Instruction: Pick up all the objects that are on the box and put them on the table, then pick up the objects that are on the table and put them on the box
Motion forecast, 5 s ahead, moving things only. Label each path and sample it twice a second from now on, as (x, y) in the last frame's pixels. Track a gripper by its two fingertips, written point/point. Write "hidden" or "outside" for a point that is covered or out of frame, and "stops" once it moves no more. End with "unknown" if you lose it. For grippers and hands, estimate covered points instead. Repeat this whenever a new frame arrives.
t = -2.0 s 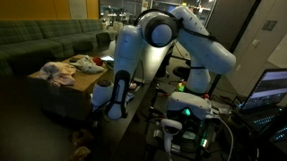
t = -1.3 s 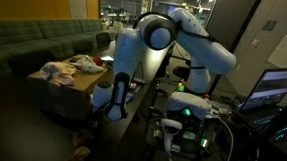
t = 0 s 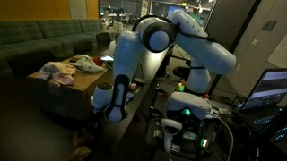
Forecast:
gripper: (97, 120)/(90, 130) (96, 122)/(91, 129) (95, 122)/(91, 128) (95, 120)/(95, 121) (100, 111)/(99, 111) (105, 96)/(105, 97) (102, 80)/(102, 81) (95, 73)/(94, 73) (91, 73)/(91, 74) (89, 74)/(88, 75) (88, 72)/(85, 74)

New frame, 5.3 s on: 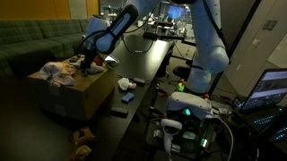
pink cloth: (57, 73) (57, 73) (57, 73) (57, 73) (57, 73) (57, 73) (56, 73) (55, 72) (54, 66) (57, 57) (70, 52)
gripper: (88, 68)/(83, 72) (84, 58)/(77, 64) (76, 58)/(69, 64) (67, 60)/(59, 67) (65, 63)/(57, 70) (67, 66)/(59, 74) (65, 68)/(61, 72) (62, 68)/(61, 69) (59, 58)/(58, 59) (64, 46)/(63, 46) (79, 30)/(78, 30)

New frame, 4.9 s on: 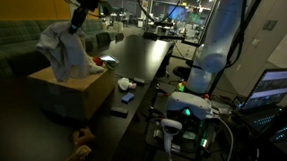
pink cloth: (64, 50) (85, 58) (106, 67) (105, 81) (104, 95) (105, 109) (106, 123) stops
gripper: (72, 34)/(72, 34) (97, 29)/(97, 28) (110, 51)/(110, 51) (114, 76)/(114, 77) (111, 87)/(111, 88) (108, 90)/(108, 93) (104, 85)/(104, 92) (98, 93)/(98, 102) (93, 110)/(94, 122) (86, 119)/(84, 132) (83, 127)/(80, 142)

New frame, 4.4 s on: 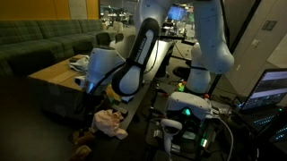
brown plush toy: (81, 146) (81, 146) (81, 146) (81, 146) (81, 146) (81, 146) (81, 146) (80, 146) (79, 146) (77, 143) (74, 134)
gripper: (86, 116)/(86, 130) (83, 126)/(81, 141) (84, 132)/(81, 147) (85, 137)/(84, 152) (82, 135)/(83, 151) (82, 132)/(83, 146) (84, 130)/(85, 143) (87, 134)/(88, 144) (86, 138)/(86, 141) (85, 136)/(85, 138) (84, 127)/(84, 129)

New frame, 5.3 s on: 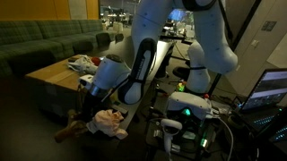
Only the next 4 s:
brown plush toy: (73, 127) (67, 98) (61, 74) (56, 68) (58, 70) (61, 70) (61, 74) stops
gripper: (83, 118)/(83, 120) (77, 92)/(77, 94) (73, 69)/(73, 71) (68, 65)/(67, 66) (69, 67)/(68, 69) (71, 63)/(69, 67) (74, 43)/(66, 51) (96, 33)/(89, 39) (127, 29)/(121, 32)

